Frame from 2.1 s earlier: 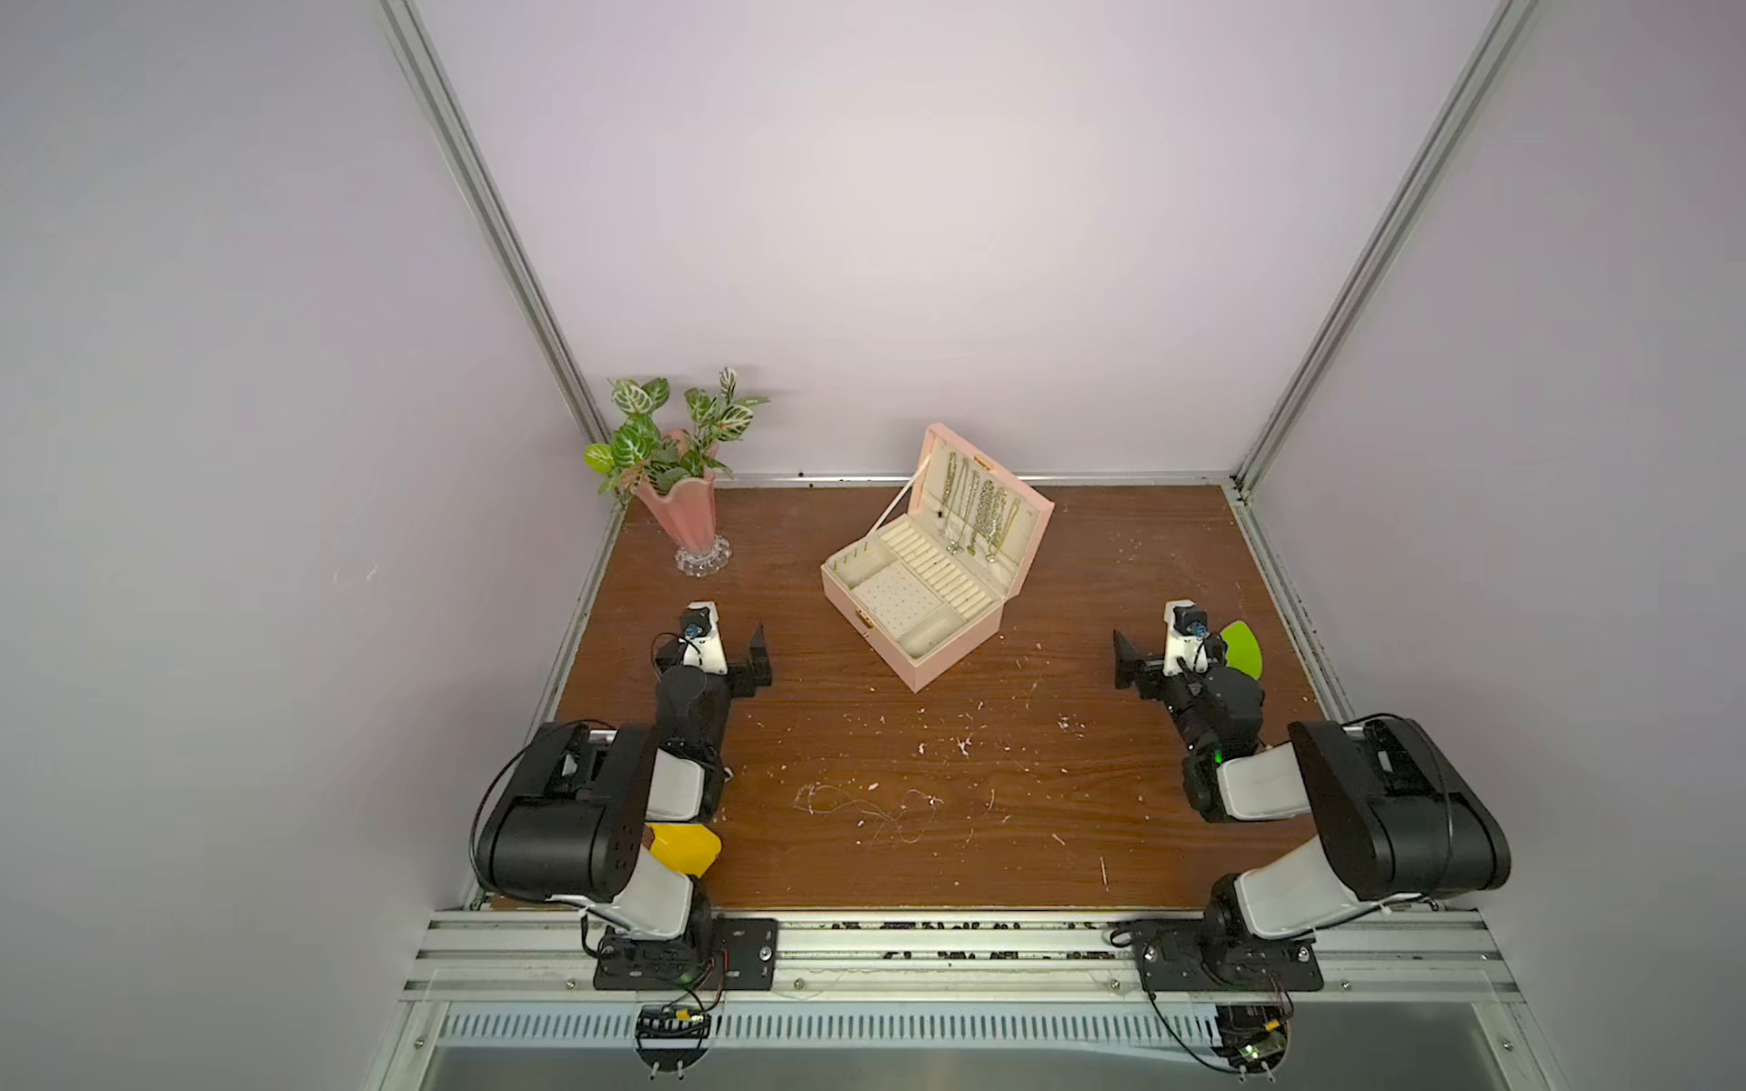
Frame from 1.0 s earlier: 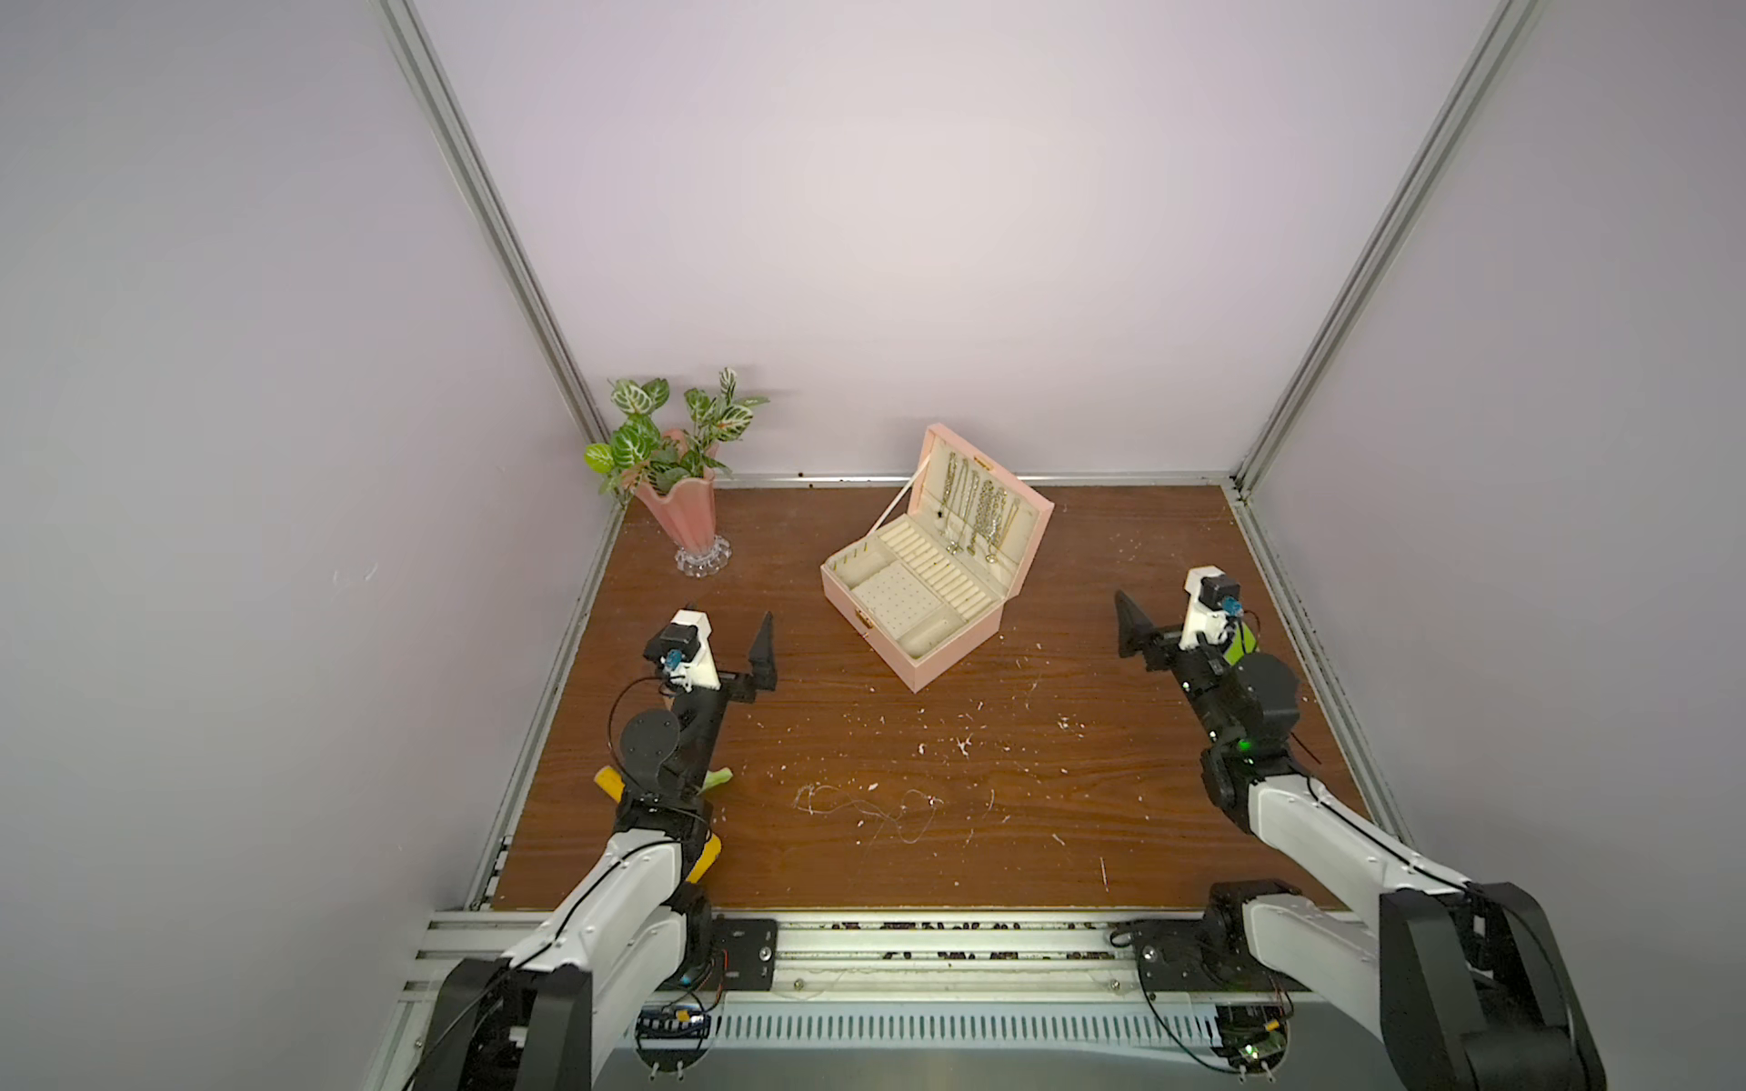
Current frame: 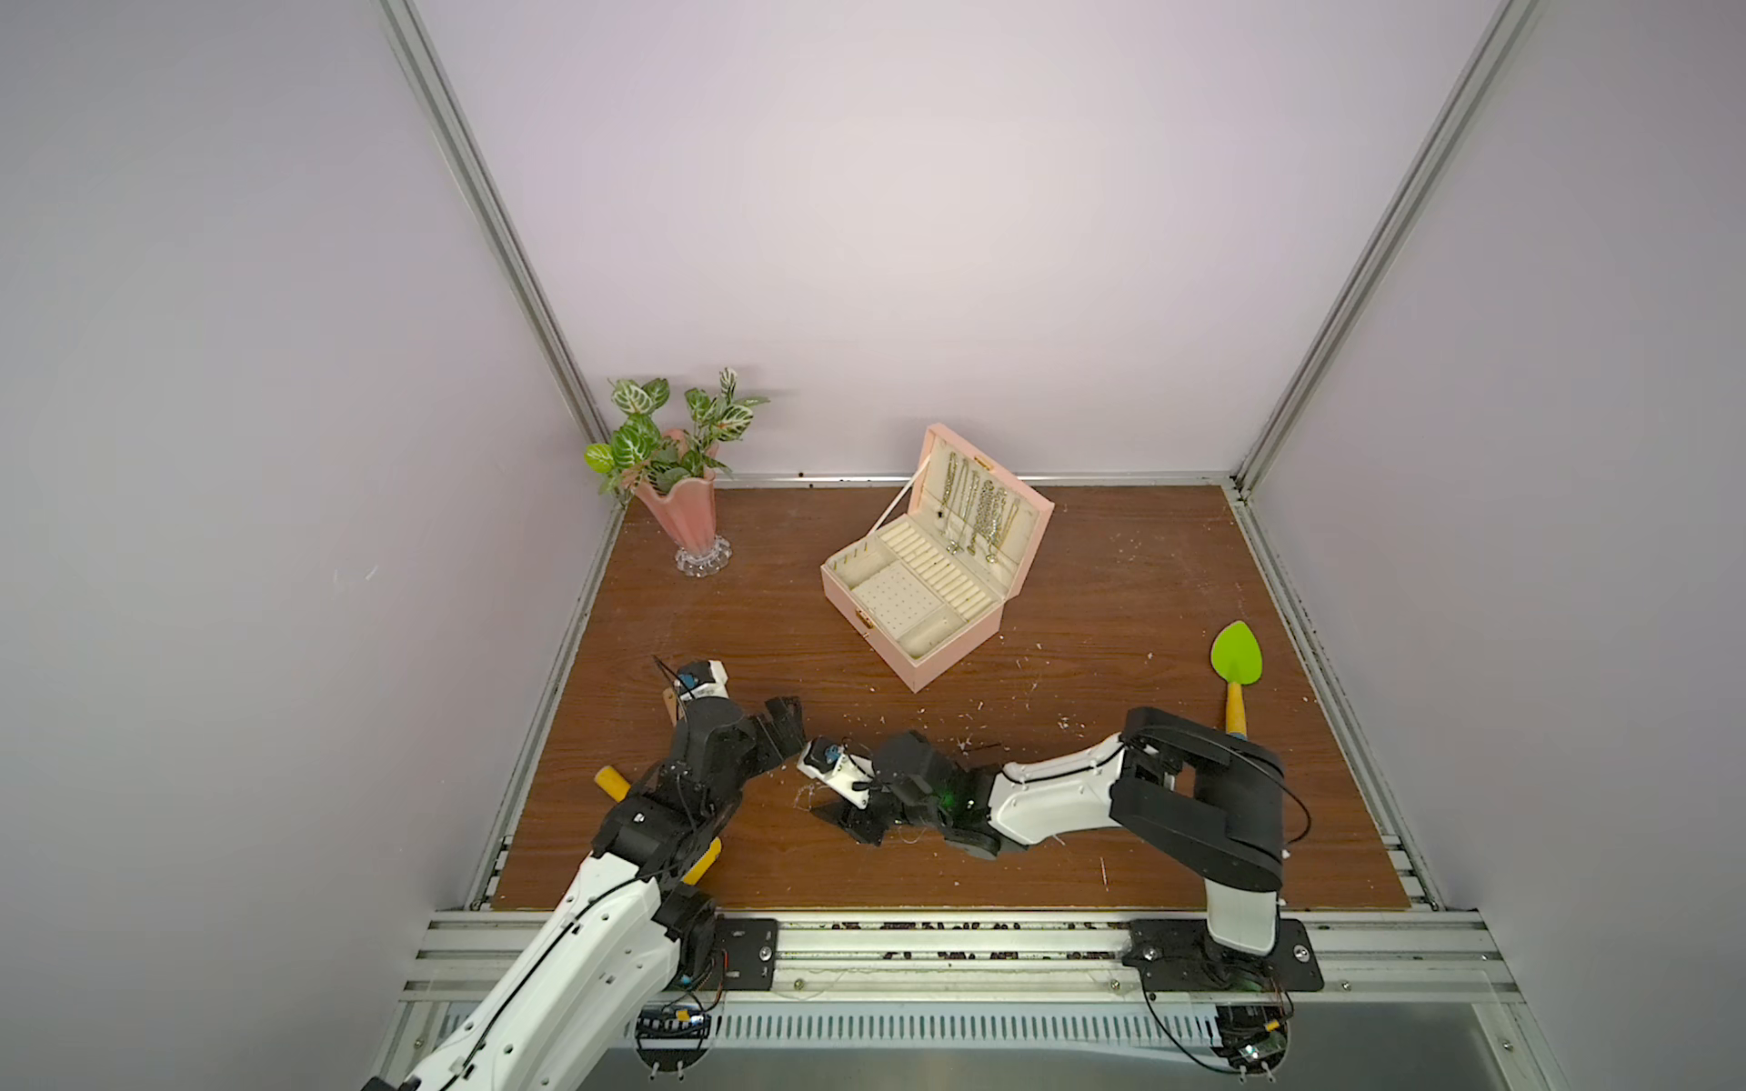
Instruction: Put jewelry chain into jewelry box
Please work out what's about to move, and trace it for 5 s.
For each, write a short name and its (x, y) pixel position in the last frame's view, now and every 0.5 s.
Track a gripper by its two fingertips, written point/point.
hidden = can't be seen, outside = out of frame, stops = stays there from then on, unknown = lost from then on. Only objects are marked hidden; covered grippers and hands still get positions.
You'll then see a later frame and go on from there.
thin jewelry chain: (808, 796) (808, 796) (812, 794) (840, 775) (898, 739) (934, 736) (957, 745) (954, 766) (949, 766) hidden hidden
robot's left gripper: (737, 729)/(794, 703) (734, 723)/(790, 697) (733, 722)/(789, 696) (752, 715)/(807, 696) (814, 703)/(846, 705) (885, 710)/(908, 729) (909, 686)/(937, 717) (888, 691)/(918, 715) (871, 700)/(904, 721) stops
robot's right gripper: (812, 809)/(824, 779) (801, 798)/(808, 780) (813, 777)/(813, 777) (839, 753)/(839, 753) (883, 692)/(883, 692) (926, 642)/(926, 642) (937, 618)/(937, 618) (959, 665)/(971, 657) (937, 750)/(960, 732) (924, 766)/(949, 747) (936, 766)/(947, 759)

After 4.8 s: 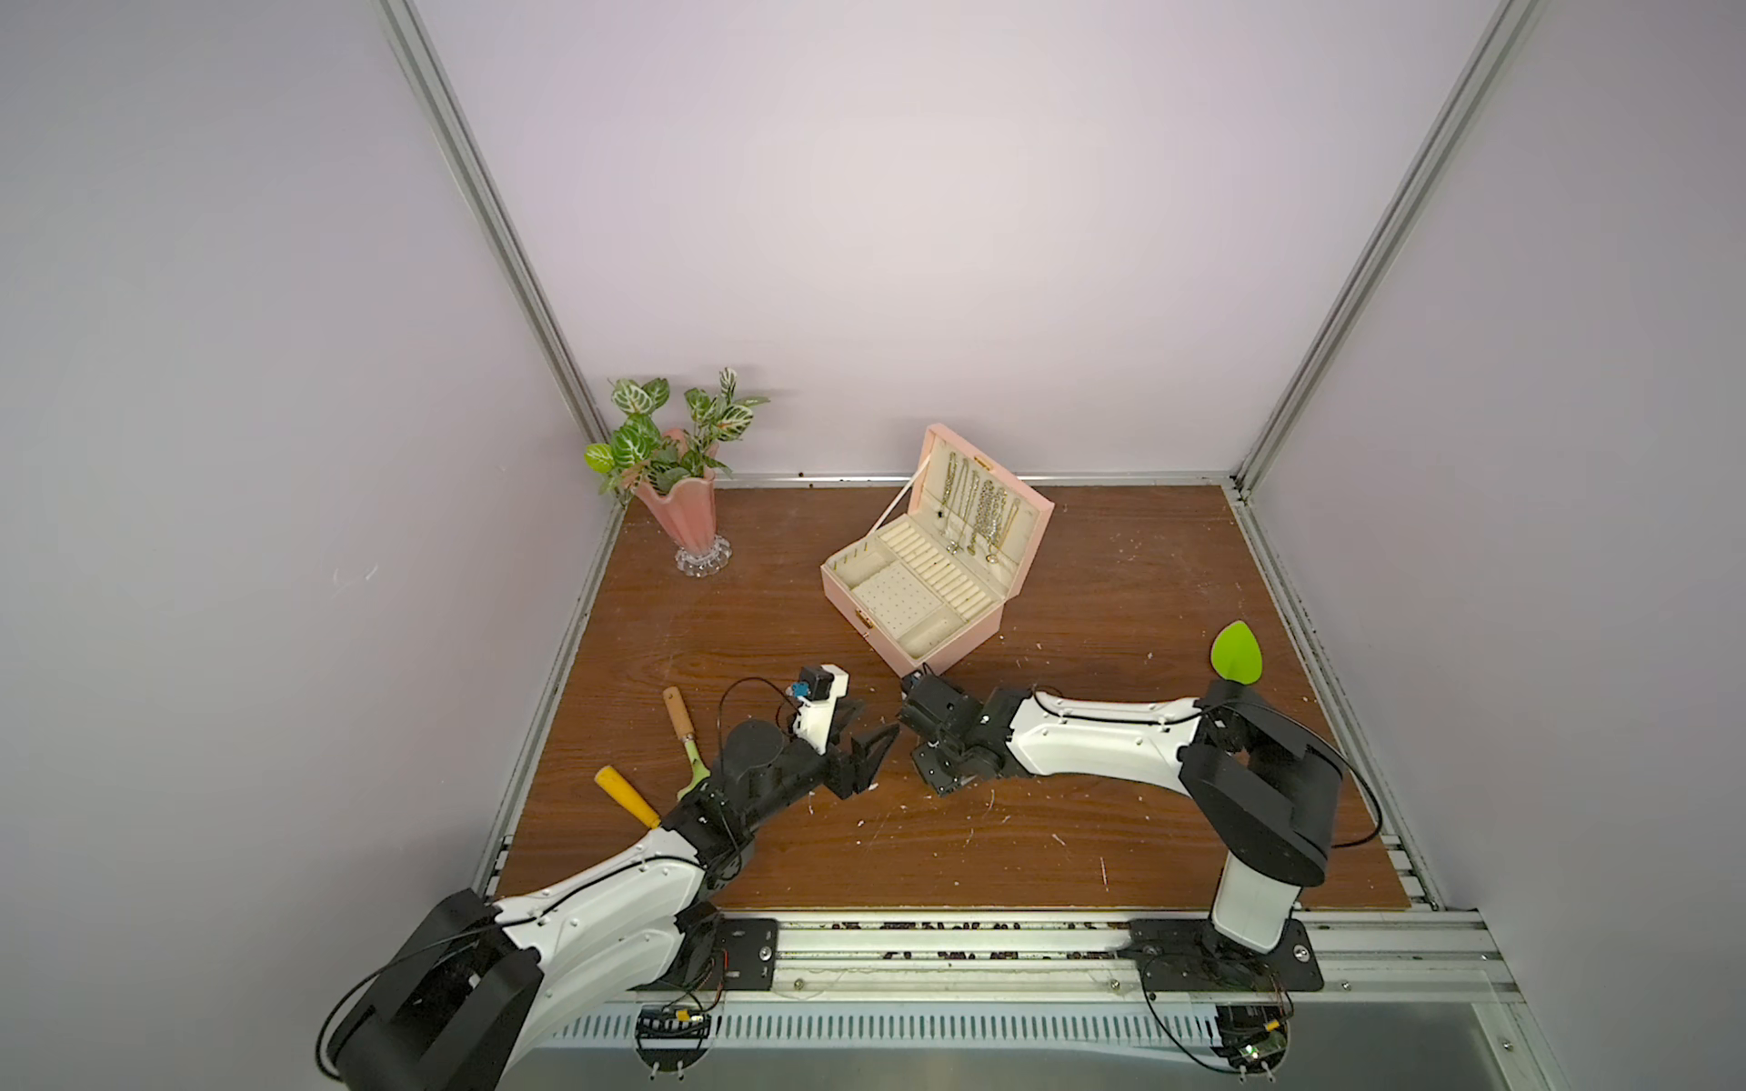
thin jewelry chain: hidden hidden (933, 761) (949, 742) (958, 723) (960, 712) (960, 707) (963, 704) (963, 704) (976, 707) (982, 711)
robot's left gripper: (864, 705)/(897, 729) (861, 705)/(894, 729) (864, 704)/(897, 730) (892, 704)/(919, 733) (921, 678)/(945, 709) (939, 690)/(955, 711) (944, 693)/(958, 711) (943, 695)/(954, 708) (944, 700)/(946, 702) (930, 691)/(931, 693) (965, 672)/(966, 673)
robot's right gripper: (929, 768)/(950, 754) (944, 761)/(944, 761) (942, 726)/(942, 726) (948, 682)/(948, 682) (946, 639)/(946, 639) (944, 614)/(944, 614) (941, 599)/(941, 599) (940, 586)/(940, 586) (942, 585)/(942, 585) (1019, 611)/(1019, 611) (1025, 720)/(1034, 716)

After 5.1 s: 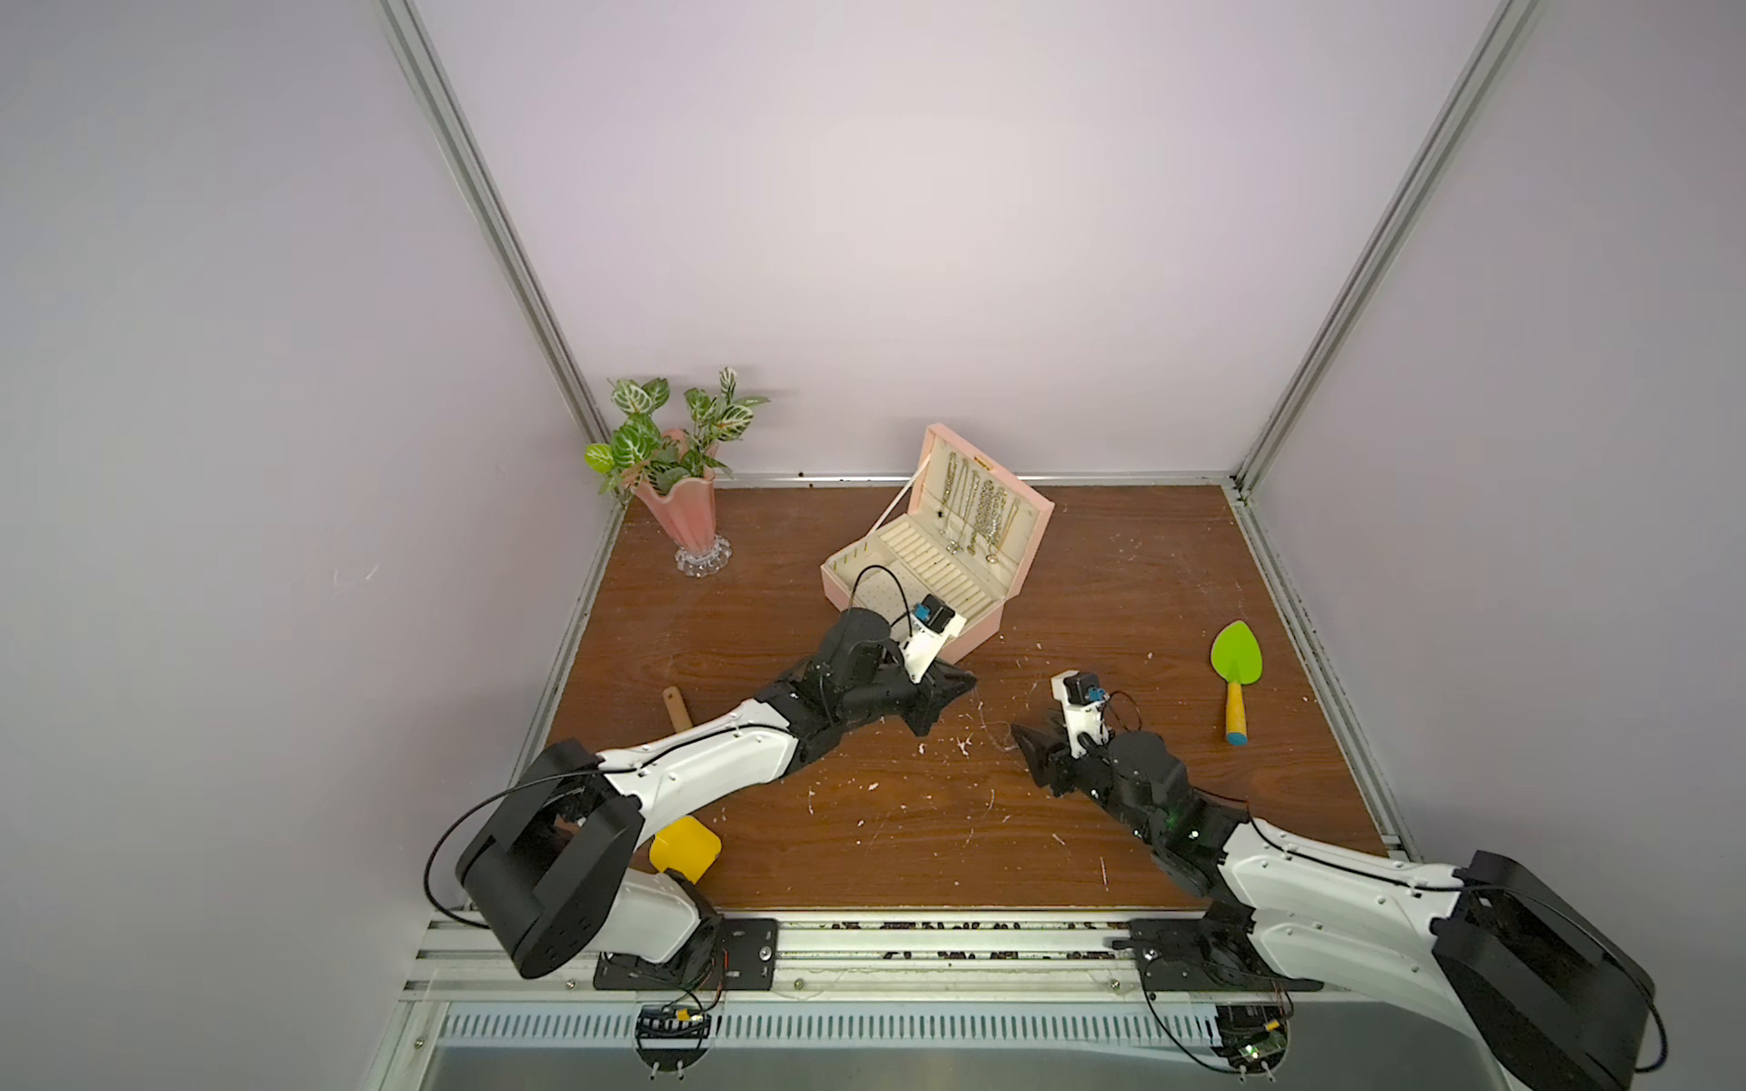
thin jewelry chain: (982, 712) (1009, 714) (1015, 715) (1013, 713) (1014, 698) (1020, 684) (1029, 682) (1029, 682) (1029, 682) (1029, 682) (1045, 682)
robot's left gripper: (972, 681)/(973, 682) (1010, 692)/(1011, 693) (1013, 701)/(1014, 703) (1013, 697)/(1014, 699) (996, 715)/(997, 717) (997, 701)/(1013, 721) (939, 636)/(972, 665) (869, 532)/(902, 545) (855, 538)/(877, 549) (857, 543)/(863, 546) (846, 589)/(850, 591)
robot's right gripper: (1010, 728)/(1039, 713) (993, 727)/(1021, 694) (995, 713)/(1012, 694) (999, 707)/(1005, 700) (1017, 675)/(1017, 675) (1017, 662)/(1017, 662) (1023, 657)/(1023, 657) (1024, 659)/(1024, 659) (1023, 660)/(1023, 660) (1026, 656)/(1026, 656) (1041, 651)/(1041, 651)

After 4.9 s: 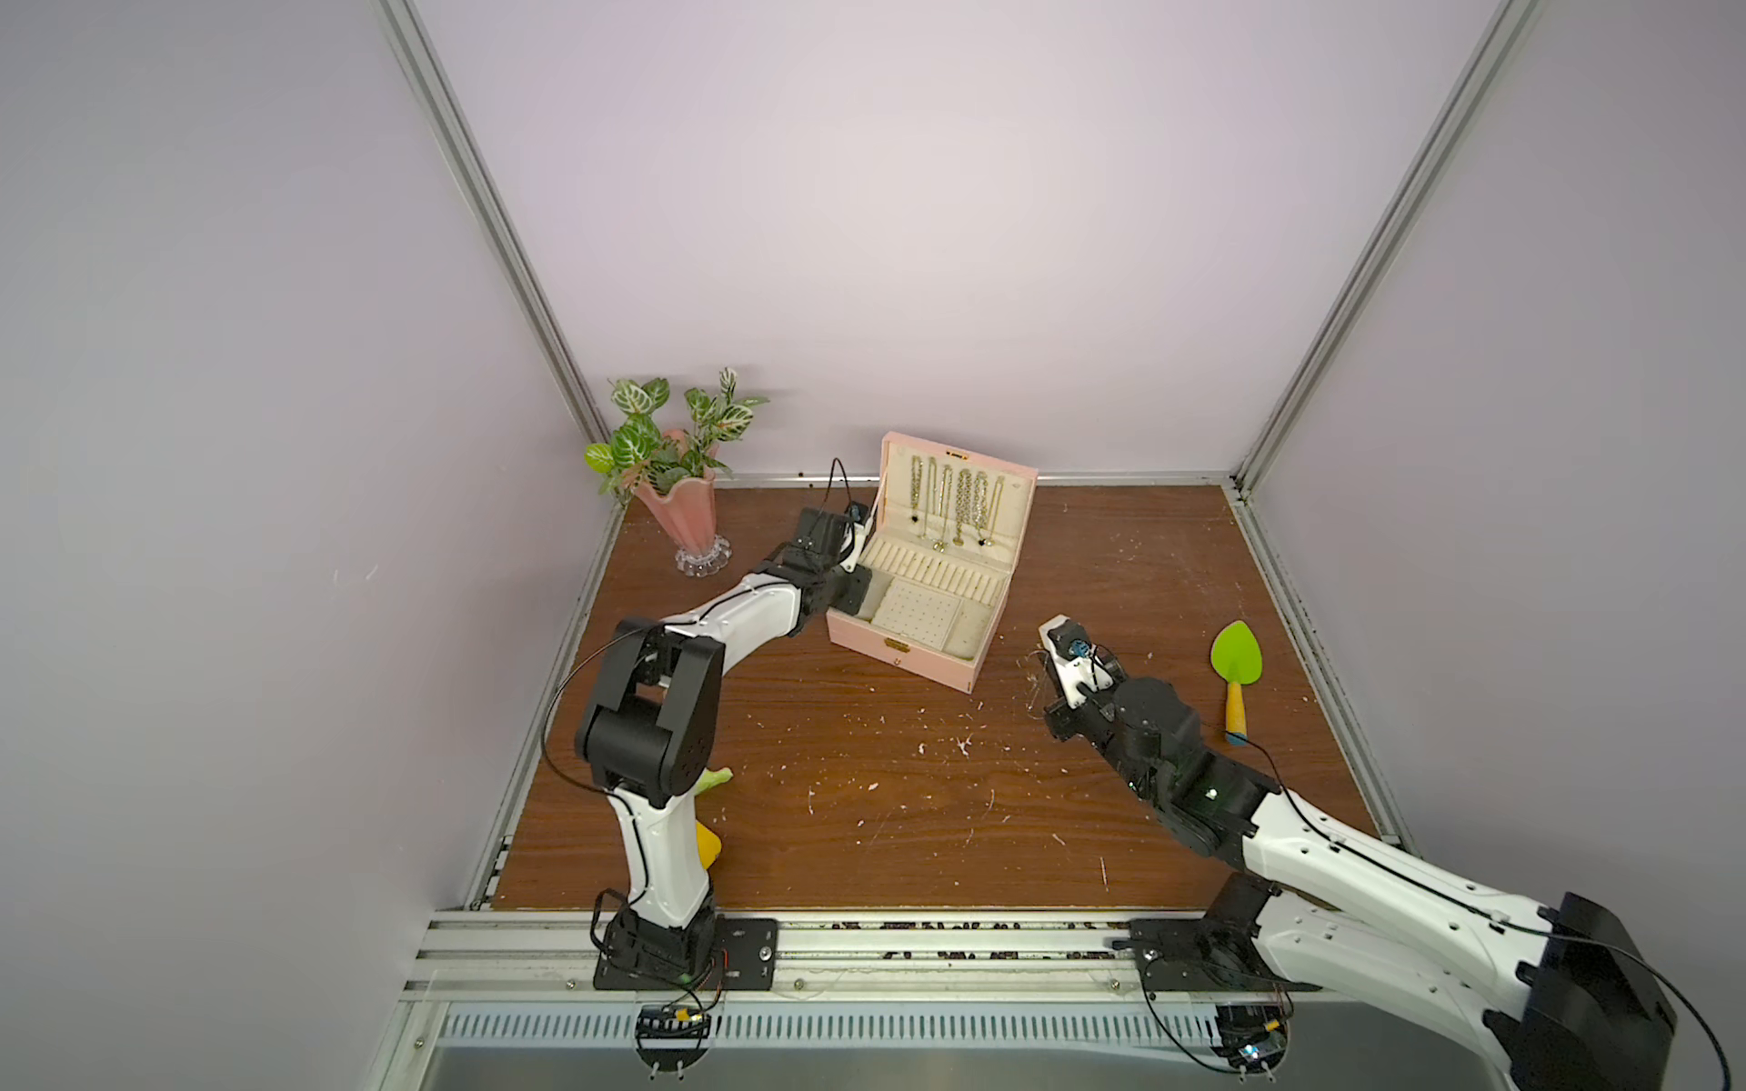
pink jewelry box: (936, 565) (931, 600) (937, 631) (941, 652) stops
robot's left gripper: (850, 576)/(854, 578) (849, 652)/(852, 653) (827, 680)/(867, 691) (916, 605)/(942, 632) (997, 571)/(1008, 595) (1015, 561)/(1022, 580) (1030, 557)/(1035, 574) (1030, 567)/(1031, 571) stops

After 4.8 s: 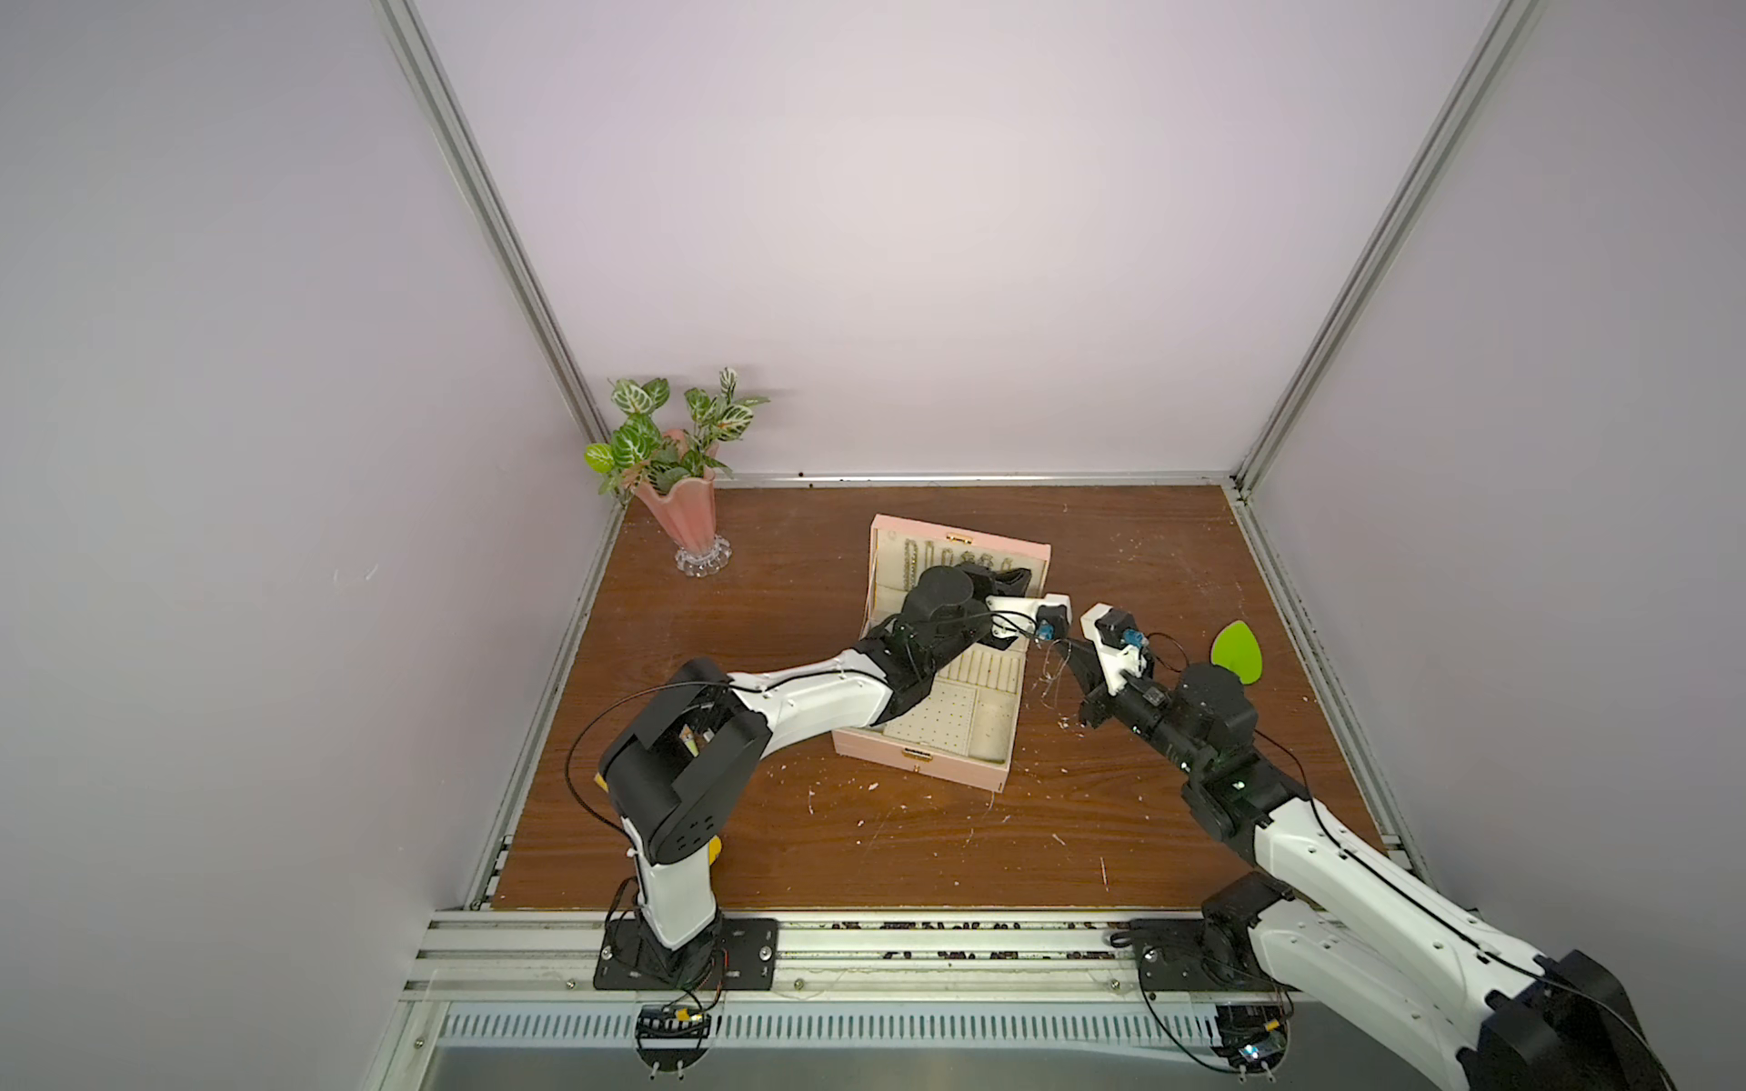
thin jewelry chain: (1050, 682) (1052, 680) (1056, 678) (1059, 669) (1030, 638) (1005, 616) (999, 611) (1002, 607) (1015, 600) stops
robot's left gripper: (1025, 577)/(1026, 578) (1025, 579)/(1025, 580) (1018, 593)/(1021, 610) (1001, 568)/(1014, 597) (981, 580)/(1010, 622) (975, 583)/(1010, 622) (979, 572)/(1014, 609) (979, 568)/(1015, 604) (951, 567)/(983, 601) (969, 583)/(991, 623) (1004, 582)/(1019, 607)
robot's right gripper: (1054, 639)/(1054, 639) (1057, 637)/(1057, 637) (1059, 638)/(1059, 638) (1061, 633)/(1061, 633) (1026, 595)/(1026, 595) (995, 573)/(995, 573) (996, 573)/(996, 573) (1004, 576)/(1004, 576) (1011, 574)/(1012, 574) stops

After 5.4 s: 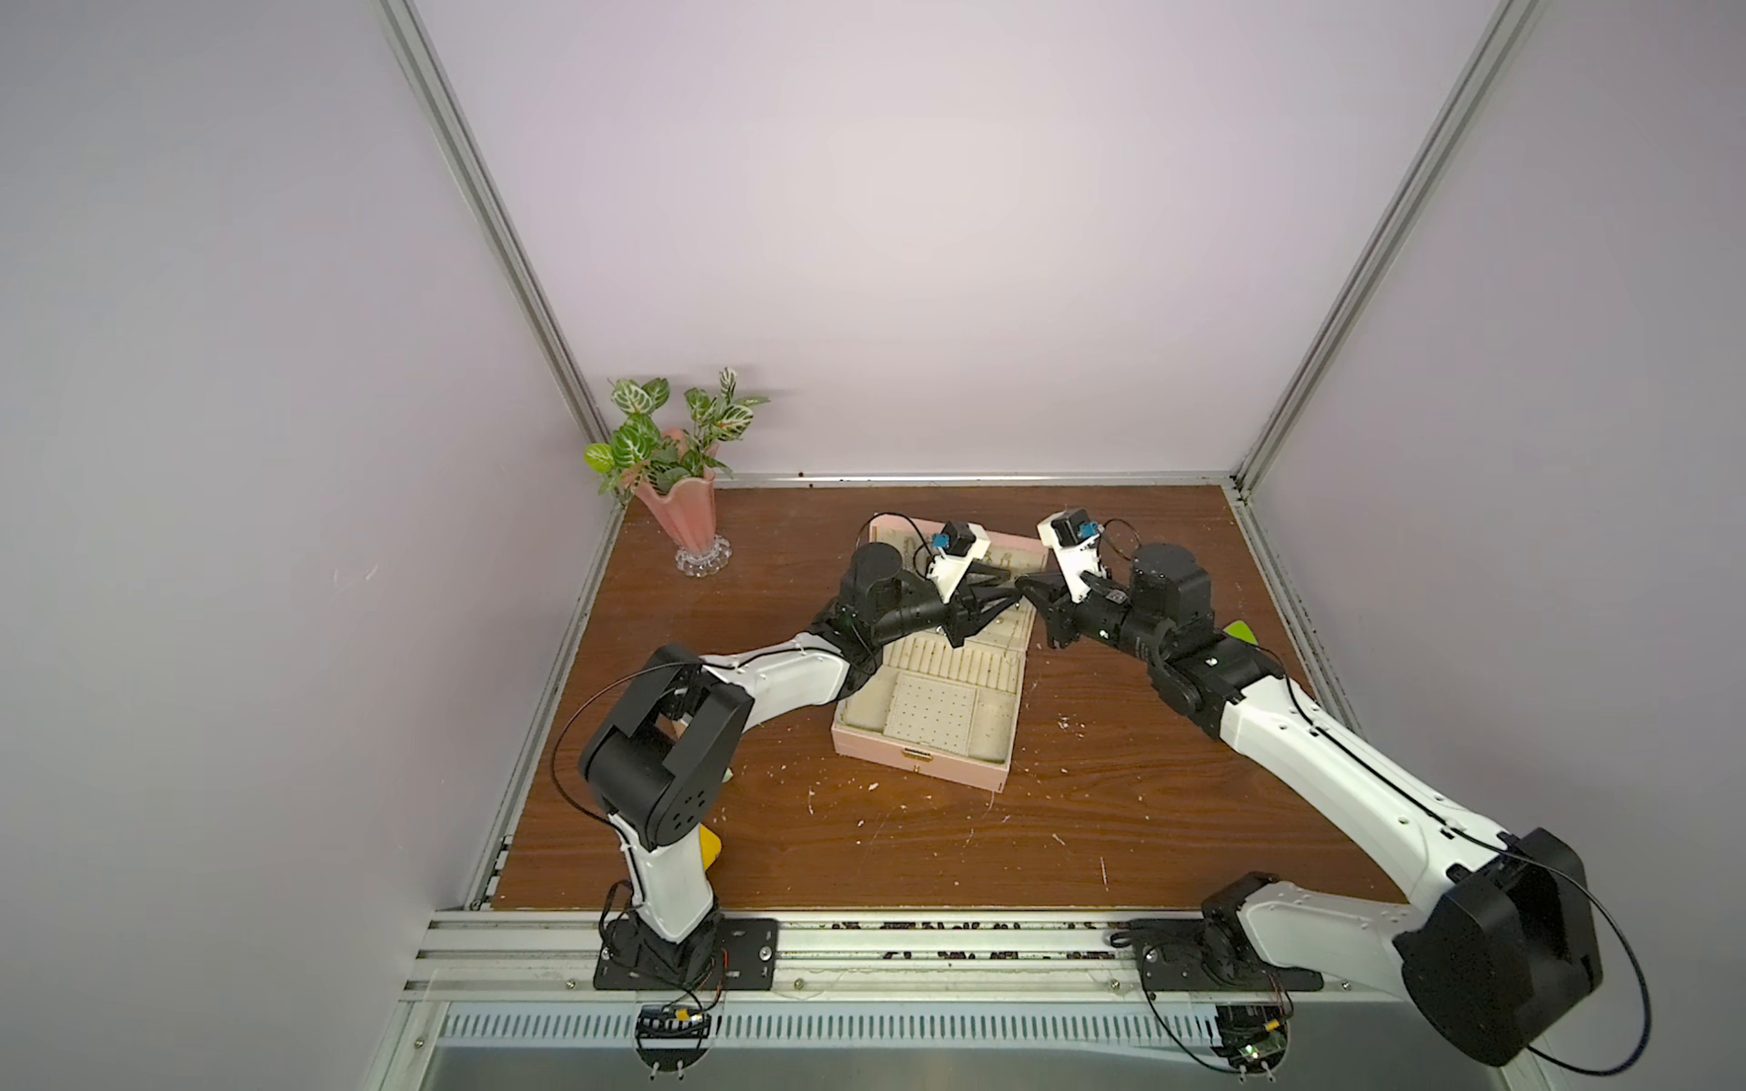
robot's left gripper: (1011, 577)/(1022, 595) (1014, 574)/(1014, 575) (1007, 560)/(1008, 561) (1010, 560)/(1011, 561) (1011, 560)/(1012, 561) (1024, 574)/(1025, 575) (1022, 557)/(1023, 558) (1020, 556)/(1021, 557) (1013, 558)/(1015, 560) (1010, 559)/(1016, 564) (995, 572)/(1012, 590)
robot's right gripper: (1014, 579)/(1016, 577) (1018, 577)/(1020, 576) (1027, 555)/(1030, 553) (1023, 555)/(1028, 552) (1032, 561)/(1045, 554) (1038, 573)/(1055, 565) (1033, 581)/(1049, 572) (1032, 579)/(1048, 571) (1032, 579)/(1048, 571) (1032, 579)/(1048, 571) (1031, 578)/(1062, 555)

